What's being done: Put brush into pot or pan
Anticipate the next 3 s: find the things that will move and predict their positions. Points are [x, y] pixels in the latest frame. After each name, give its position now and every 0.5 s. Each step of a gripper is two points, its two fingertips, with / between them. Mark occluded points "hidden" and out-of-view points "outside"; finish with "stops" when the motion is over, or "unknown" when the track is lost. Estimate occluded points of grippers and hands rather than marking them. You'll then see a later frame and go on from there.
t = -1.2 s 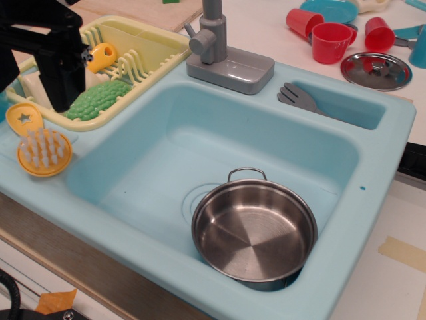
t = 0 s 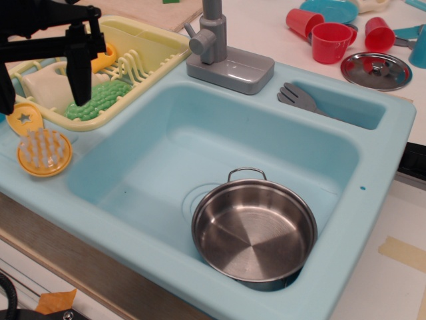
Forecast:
yellow dish brush: [38, 141] [38, 141] [38, 141] [42, 150] [64, 155] [159, 138] [248, 169]
black robot gripper: [8, 113]/[81, 104] [2, 126]/[69, 114] [4, 151]/[69, 138] [20, 152]/[67, 149] [44, 153]/[85, 149] [140, 143]/[180, 136] [224, 156]/[269, 144]

